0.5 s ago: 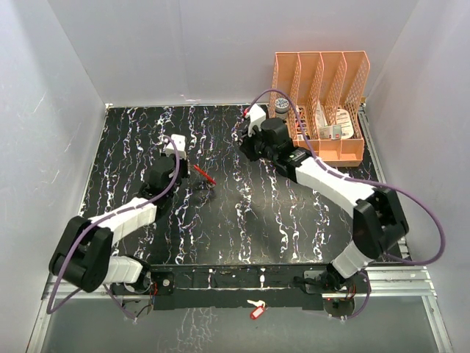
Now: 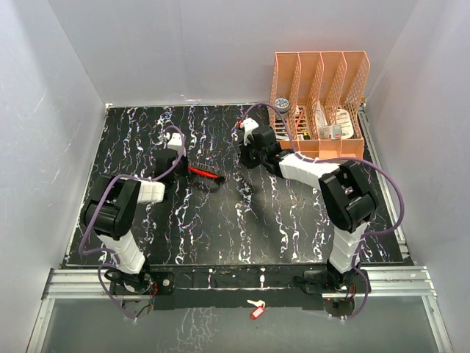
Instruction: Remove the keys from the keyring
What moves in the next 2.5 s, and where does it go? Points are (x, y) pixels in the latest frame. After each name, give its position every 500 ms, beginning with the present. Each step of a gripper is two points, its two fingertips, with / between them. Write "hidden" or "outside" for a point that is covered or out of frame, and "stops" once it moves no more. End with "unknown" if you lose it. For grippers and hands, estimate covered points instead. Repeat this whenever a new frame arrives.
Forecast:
robot's left gripper: (187, 161)/(188, 161) (179, 159)/(184, 159) (169, 159)/(192, 158) (160, 150)/(185, 146) (148, 149)/(174, 143) (143, 152)/(169, 145)
robot's right gripper: (241, 160)/(243, 159) (245, 161)/(247, 161) (241, 162)/(252, 158) (248, 139)/(261, 135) (273, 138)/(290, 135) (293, 136)/(312, 137)

